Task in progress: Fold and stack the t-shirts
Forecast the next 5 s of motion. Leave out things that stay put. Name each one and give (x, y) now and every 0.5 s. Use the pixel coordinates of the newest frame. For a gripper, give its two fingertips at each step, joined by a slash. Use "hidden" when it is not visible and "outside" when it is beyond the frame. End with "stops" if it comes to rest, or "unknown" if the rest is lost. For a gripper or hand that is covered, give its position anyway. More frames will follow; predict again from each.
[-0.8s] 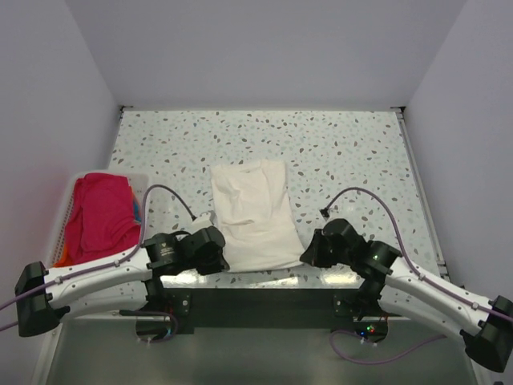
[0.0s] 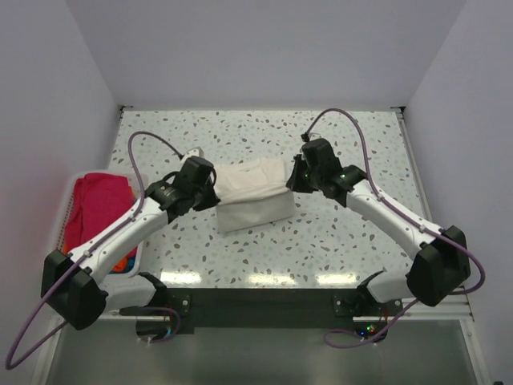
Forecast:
white t-shirt: (253, 195) (251, 184) (250, 180) (250, 180) (259, 176) (286, 163) (332, 143) (353, 135) (356, 134) (359, 133) (366, 133)
robot's left gripper: (216, 200)/(216, 200) (208, 167)/(215, 164) (208, 148)/(218, 144) (238, 177)/(241, 176) (236, 174)/(243, 173) (226, 161)/(233, 159) (225, 174)/(231, 174) (227, 180)/(234, 180) (228, 185)/(235, 185) stops
robot's right gripper: (289, 184)/(289, 184) (272, 145)/(282, 148) (278, 154)/(296, 157) (274, 163)/(290, 164) (277, 165)/(278, 165) (318, 141)/(319, 141) (366, 132)/(366, 132) (375, 121)/(388, 118) (353, 122)/(377, 122) (338, 138)/(359, 143) (354, 134)/(373, 141)

